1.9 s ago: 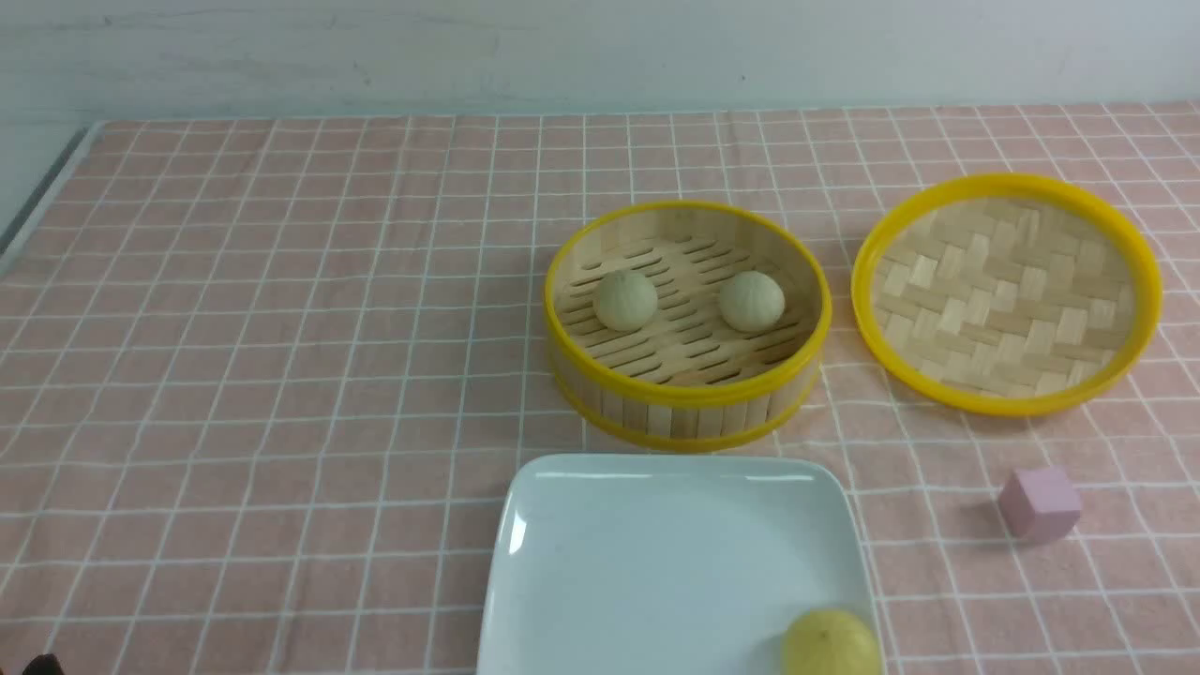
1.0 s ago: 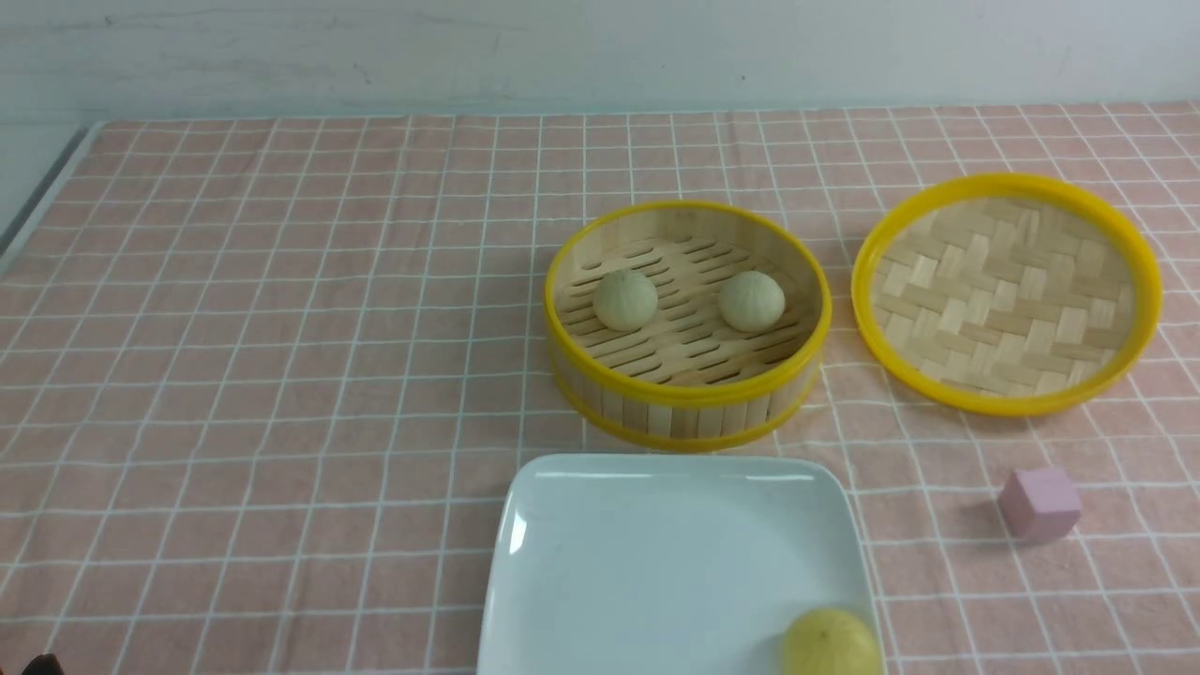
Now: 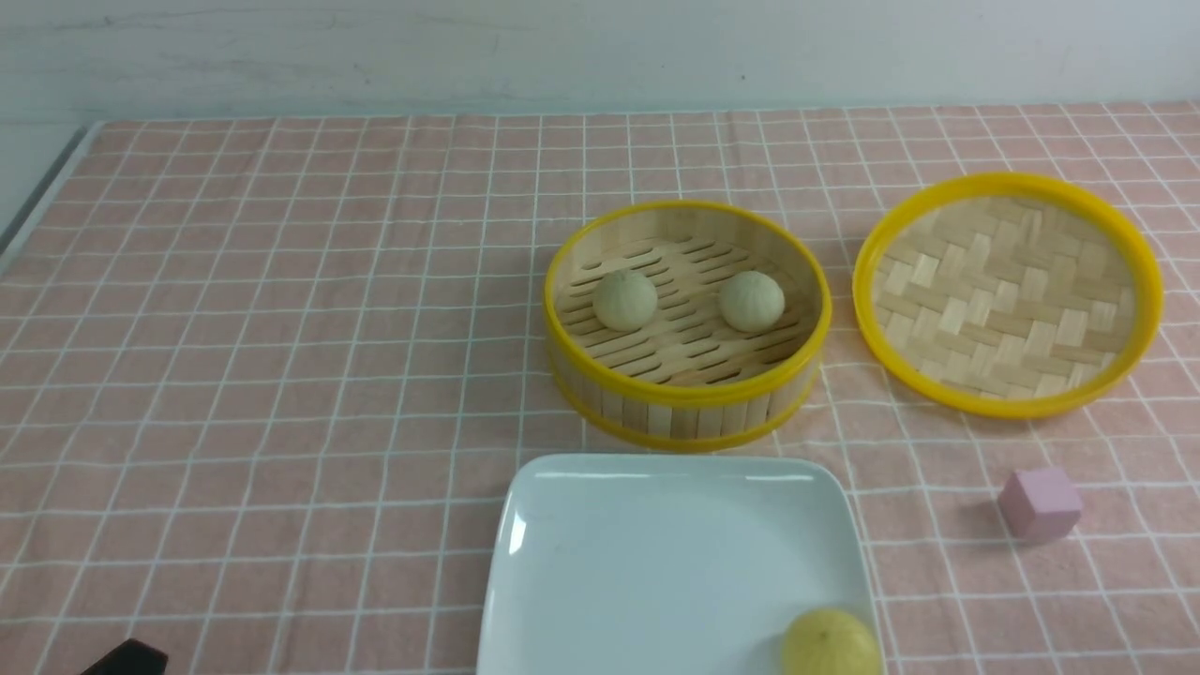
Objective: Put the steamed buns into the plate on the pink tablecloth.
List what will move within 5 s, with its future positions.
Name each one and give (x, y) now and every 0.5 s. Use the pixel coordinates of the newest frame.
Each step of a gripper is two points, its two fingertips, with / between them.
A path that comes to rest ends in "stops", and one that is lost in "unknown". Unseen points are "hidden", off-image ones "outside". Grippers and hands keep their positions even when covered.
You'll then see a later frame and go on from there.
pale steamed bun: (752, 300) (752, 300) (752, 300) (752, 300) (752, 300) (756, 300) (812, 316) (828, 407) (795, 542) (782, 570) (786, 572)
robot's left gripper: outside/(135, 661) (45, 590)/(52, 576) (169, 554)/(169, 554) (316, 516)/(323, 513) (308, 513)/(344, 497) (310, 504)/(346, 488) (296, 511)/(333, 497) (281, 511)/(319, 498) stops
robot's right gripper: outside outside outside (942, 519)/(950, 520) (736, 320)/(778, 308) (716, 310)/(754, 293) (778, 259)/(781, 257) (769, 486)/(773, 483) (751, 546)/(788, 518) (746, 483)/(799, 450) (1008, 317)/(1009, 317)

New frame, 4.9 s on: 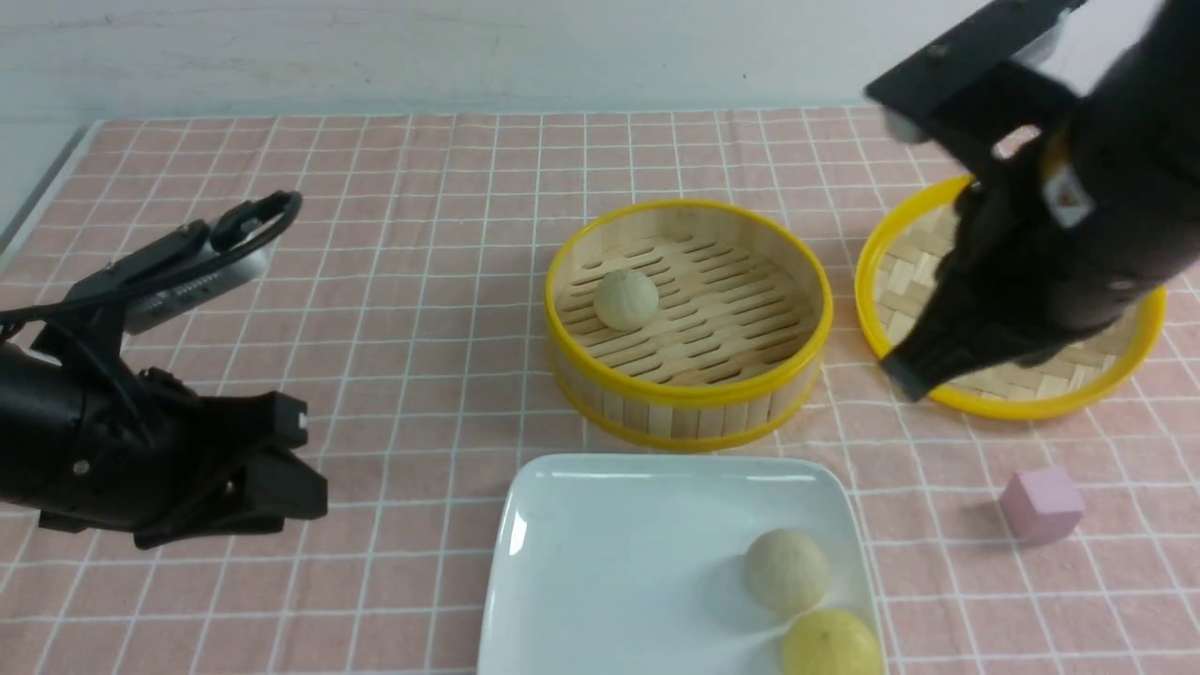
pale steamed bun: (624, 300) (624, 300) (624, 300) (624, 300) (624, 300) (629, 305) (610, 163) (587, 234) (565, 520) (571, 575) (574, 574)
robot's left gripper: (283, 508)/(321, 495) (281, 497)/(319, 482) (329, 391)/(330, 391) (559, 270)/(565, 269) (591, 254)/(633, 246) (602, 302)/(634, 297) (660, 150)/(665, 150) (539, 405)/(545, 405) (563, 522)/(615, 526) (555, 418)/(597, 423) (573, 422)/(576, 422)
robot's right gripper: (930, 350)/(931, 350) outside outside outside outside outside outside outside outside outside outside

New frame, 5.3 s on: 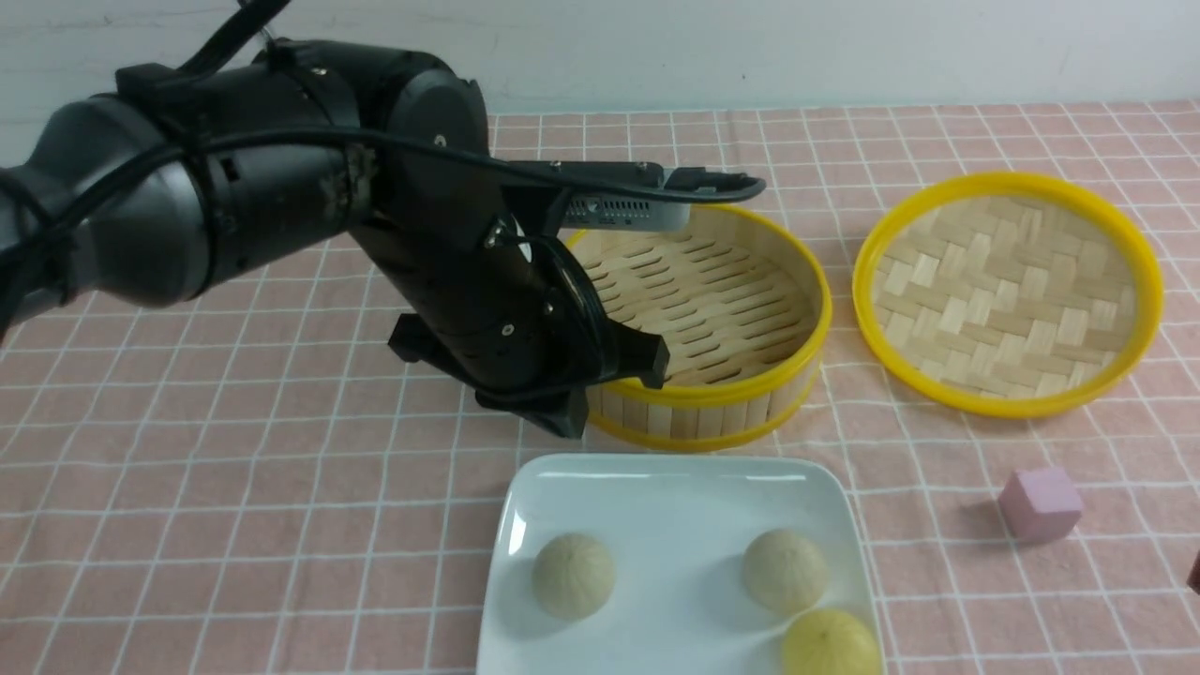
robot's left gripper: (575, 422)/(578, 422) (575, 421)/(581, 421) (573, 417)/(581, 419) (565, 415)/(575, 417) (562, 418)/(574, 420) (556, 406)/(568, 408) (534, 336)/(548, 338) (417, 319)/(434, 322) (212, 249)/(234, 253) (194, 201)/(217, 204) (0, 193)/(3, 194)
robot's right gripper: outside (1185, 605)/(1186, 605) (1180, 615)/(1181, 613) (1179, 616)/(1182, 613) outside outside outside outside outside outside outside

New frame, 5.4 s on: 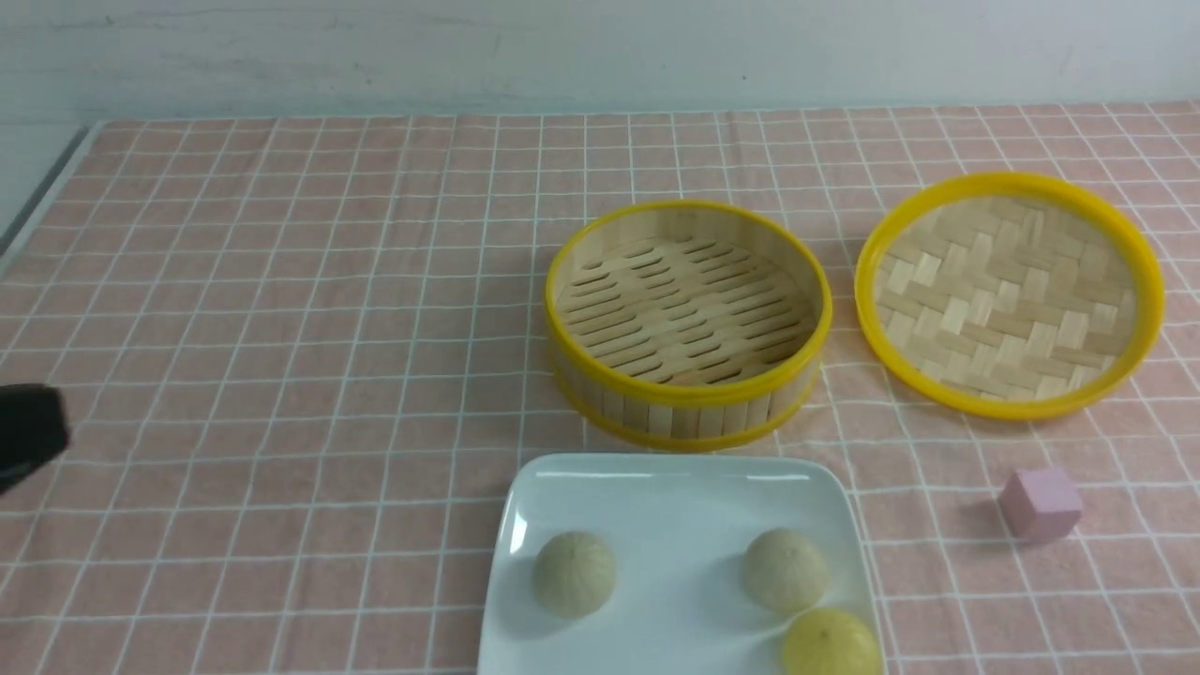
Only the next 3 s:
robot's left gripper: (15, 401)/(15, 401) (238, 442)/(242, 443) (125, 533)/(132, 533) outside outside stops

